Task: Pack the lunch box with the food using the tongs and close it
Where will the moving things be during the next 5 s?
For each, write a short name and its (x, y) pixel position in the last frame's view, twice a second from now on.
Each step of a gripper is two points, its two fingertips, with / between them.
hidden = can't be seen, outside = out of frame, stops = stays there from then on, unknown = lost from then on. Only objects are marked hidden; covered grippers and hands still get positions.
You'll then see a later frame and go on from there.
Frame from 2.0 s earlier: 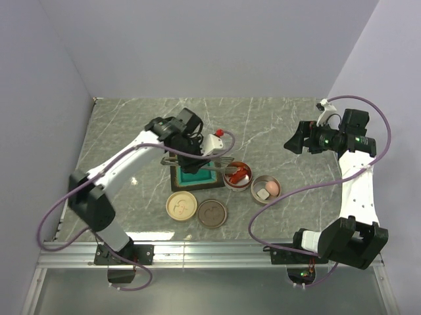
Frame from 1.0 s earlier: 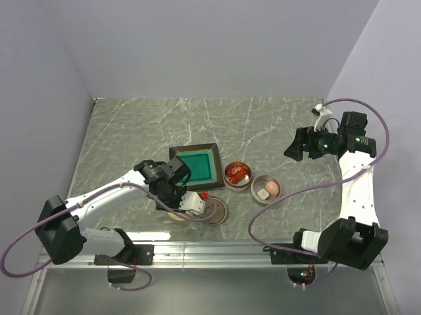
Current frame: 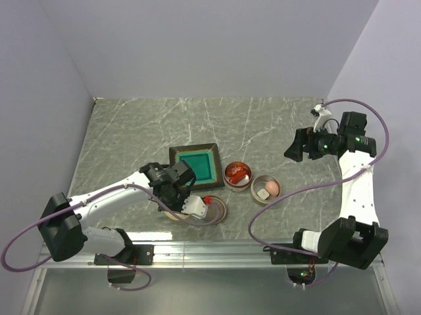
metal tongs: hidden hidden (158, 159) (176, 162) (185, 164) stops
robot's left gripper: (173, 207)/(172, 212) (179, 202)/(178, 207) (156, 164)/(159, 167) (173, 169)/(176, 172) (175, 165)/(183, 173) (173, 164)/(184, 176) (172, 161)/(185, 175) (175, 148)/(183, 168) (195, 204)/(190, 215) (205, 216)/(200, 223) (203, 220)/(202, 221)

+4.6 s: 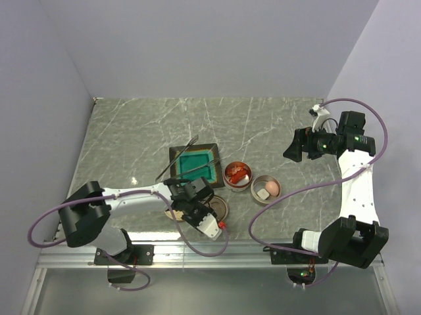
round brown lid: (213, 209) (213, 208) (227, 199) (226, 180) (224, 148) (223, 128) (225, 128) (226, 127) (229, 131) (249, 143) (268, 169)
robot's left gripper: (204, 218)/(199, 224) (203, 221)/(203, 221) (218, 216)/(218, 216) (218, 194)/(218, 194) (220, 157)/(220, 157) (218, 134)/(218, 134) (219, 131)/(219, 131) (220, 133)/(220, 133) (221, 130)/(218, 135) (193, 104)/(202, 117) (169, 116)/(185, 126)
robot's right gripper: (284, 154)/(301, 149) (285, 155)/(302, 149) (284, 164)/(300, 153) (272, 177)/(280, 159) (247, 174)/(255, 159) (235, 146)/(243, 133) (231, 133)/(238, 123) (229, 131)/(233, 125) (232, 133)/(232, 133) (252, 137)/(252, 137) (270, 166)/(270, 166)

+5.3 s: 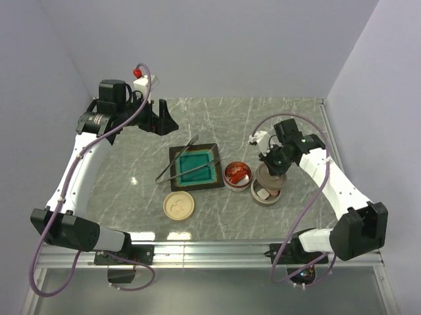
round brown lid: (271, 177) (271, 185) (268, 187) (266, 188) (265, 188) (265, 189) (265, 190) (264, 189) (269, 184) (283, 175) (290, 171)
round brown food container: (266, 190) (266, 190) (266, 190) (266, 190) (266, 190) (265, 191) (265, 191) (264, 191) (269, 186) (282, 177) (290, 173)
robot's left gripper: (161, 120)/(178, 126) (160, 122)/(178, 128) (160, 123)/(178, 129) (160, 123)/(178, 129) (160, 122)/(178, 129) (161, 124)/(178, 130) (161, 124)/(178, 130) (161, 125)/(178, 132) (162, 128)/(178, 134) (162, 133)/(179, 139) (162, 133)/(178, 139)
robot's right gripper: (271, 173)/(271, 173) (272, 182)/(272, 182) (270, 182)/(270, 182) (268, 185)/(268, 185) (267, 186)/(267, 186) (267, 187)/(267, 187) (266, 187)/(266, 187) (264, 187)/(264, 187) (266, 182)/(266, 182) (290, 169)/(290, 169) (292, 167)/(296, 166)

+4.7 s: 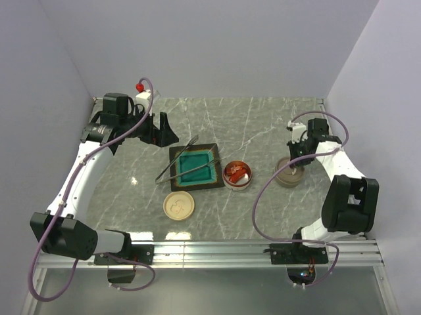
round cream lid: (179, 205) (179, 205) (179, 205) (179, 205) (179, 205) (179, 205) (179, 205) (179, 206) (183, 205) (219, 196) (229, 189)
robot's left gripper: (162, 133)/(178, 139) (162, 133)/(179, 139) (163, 132)/(179, 138) (163, 132)/(179, 139) (163, 135)/(179, 143) (166, 167)/(172, 180) (164, 208)/(160, 219) (167, 209)/(163, 215) (170, 219)/(170, 220) (209, 208)/(209, 208) (219, 199)/(219, 199)
robot's right gripper: (292, 167)/(292, 167) (290, 168)/(298, 166) (292, 173)/(303, 169) (289, 175)/(303, 171) (283, 176)/(295, 172) (279, 173)/(292, 169) (271, 162)/(286, 153) (271, 163)/(286, 153) (270, 162)/(284, 151) (267, 166)/(277, 147) (254, 188)/(255, 166)

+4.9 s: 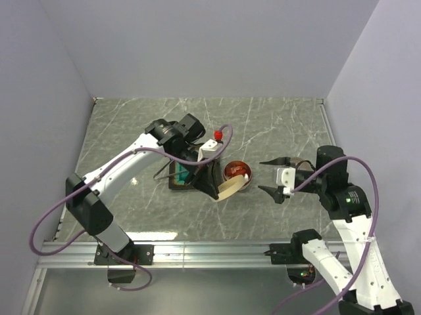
round cream lid: (229, 188) (229, 192) (232, 194) (229, 187) (226, 179) (218, 157) (212, 136) (212, 130) (218, 133) (218, 131) (217, 128)
robot's left gripper: (219, 197)/(218, 197) (220, 200)/(220, 200) (218, 197)/(214, 204) (223, 180)/(222, 190) (223, 178)/(224, 183) (210, 153)/(212, 156) (205, 133)/(206, 134) (205, 126)/(206, 127) (212, 129)/(214, 130) (213, 128)/(215, 129) (212, 123)/(214, 125)
robot's right gripper: (257, 185)/(259, 162) (241, 196)/(237, 179) (236, 194)/(235, 188) (233, 184)/(232, 178) (234, 180)/(234, 174) (239, 156)/(252, 136) (238, 132)/(241, 130) (228, 134)/(230, 136) (224, 131)/(228, 135) (222, 131)/(226, 135) (224, 133)/(225, 134)

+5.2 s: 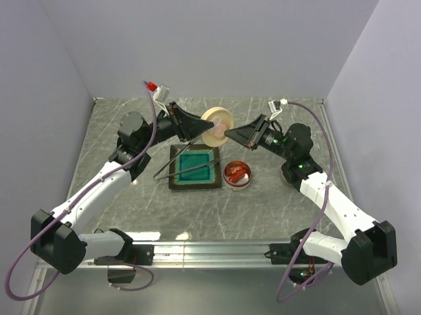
round cream lid: (216, 127) (214, 128) (213, 129) (214, 127) (216, 127) (219, 129) (229, 147) (241, 165) (239, 170) stops
robot's left gripper: (212, 122)/(213, 123) (212, 129)/(214, 130) (209, 121)/(211, 121) (211, 120)/(214, 120) (213, 121)/(216, 121) (207, 123)/(215, 124) (175, 113)/(191, 118) (162, 123)/(178, 128) (158, 127)/(174, 130) (158, 129)/(173, 131) (159, 131)/(174, 132)
robot's right gripper: (224, 132)/(225, 132) (223, 133)/(223, 132) (233, 117)/(238, 118) (219, 126)/(227, 131) (217, 130)/(219, 132) (221, 128)/(221, 128) (232, 150)/(232, 149) (244, 164)/(244, 163) (242, 168)/(242, 168) (241, 171)/(241, 170) (240, 172)/(240, 171)

